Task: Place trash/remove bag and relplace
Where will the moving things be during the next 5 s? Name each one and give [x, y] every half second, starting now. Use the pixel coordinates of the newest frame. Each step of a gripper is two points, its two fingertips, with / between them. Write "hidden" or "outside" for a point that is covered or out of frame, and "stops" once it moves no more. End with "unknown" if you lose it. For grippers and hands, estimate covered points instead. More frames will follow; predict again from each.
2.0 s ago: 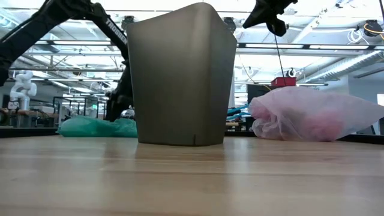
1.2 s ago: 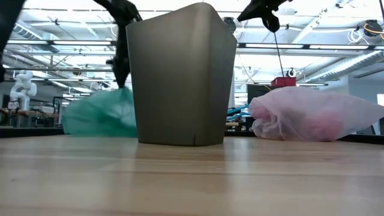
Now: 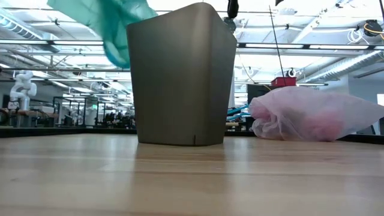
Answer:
green plastic trash bag: [109, 15] [153, 11] [175, 11] [181, 9] [186, 8] [192, 6] [186, 7] [184, 6] [186, 4] [193, 2] [184, 4]
robot's right gripper: outside outside [214, 1]/[214, 8] outside outside outside outside outside outside outside outside

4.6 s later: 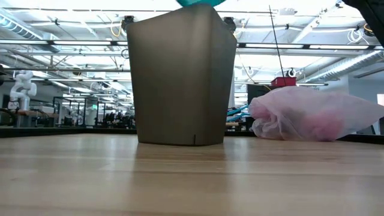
green plastic trash bag: [199, 1] [180, 4] [167, 6] [166, 5] [167, 4] [167, 4] [170, 5] [193, 6] [209, 4] [219, 6] [215, 11]

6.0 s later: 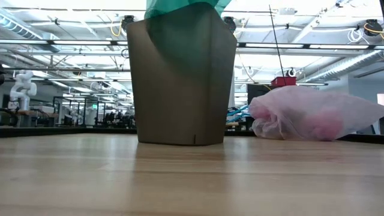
green plastic trash bag: [186, 21] [186, 23] [183, 26] [179, 29] [177, 31] [176, 33] [176, 35] [179, 39] [171, 45] [167, 49] [168, 52]
robot's left gripper: outside outside outside outside [194, 2]/[194, 2] [185, 21]/[185, 21] [185, 10]/[185, 10] outside [197, 39]/[197, 39] [200, 7]/[200, 7] [220, 3]/[220, 3]

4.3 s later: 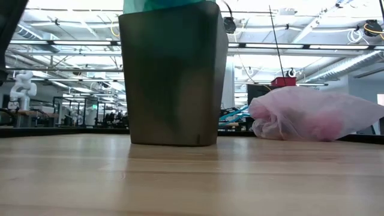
green plastic trash bag: [167, 48] [168, 51] [169, 54] [169, 57] [170, 59] [171, 62] [172, 65] [172, 65] [172, 65] [172, 66] [173, 69]
robot's left gripper: [201, 29]/[201, 29] outside [201, 40]/[201, 40] [186, 42]/[186, 42] [162, 8]/[162, 8] outside outside outside outside outside outside
robot's right gripper: outside outside outside outside outside [193, 24]/[193, 24] [194, 37]/[194, 37] [193, 28]/[195, 33] outside/[210, 9] [191, 2]/[193, 19] [194, 29]/[194, 29]

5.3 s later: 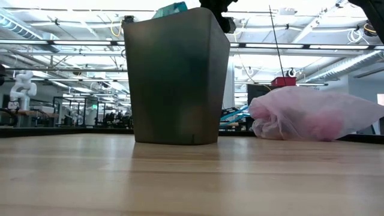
green plastic trash bag: [174, 70] [178, 69] [180, 65] [182, 60] [183, 55] [177, 44] [177, 42] [180, 46] [182, 47] [183, 45] [185, 44]
robot's right gripper: [194, 25]/[194, 25] [201, 10]/[201, 10] outside outside outside outside outside [232, 11]/[232, 11] [236, 32]/[236, 32] [242, 9]/[242, 12] outside

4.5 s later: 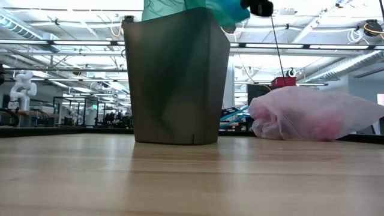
green plastic trash bag: [183, 45] [185, 44] [184, 44] [180, 42] [179, 48] [178, 50] [176, 53] [181, 51] stops
robot's left gripper: outside outside outside outside outside [132, 7]/[132, 7] [125, 39]/[125, 39] [128, 25]/[135, 11] [125, 15]/outside [117, 0]/outside [148, 11]/[149, 10]
robot's right gripper: [242, 9]/[242, 12] outside [174, 0]/[174, 0] [185, 37]/[185, 37] [199, 40]/[199, 40] [198, 35]/[198, 35] stops

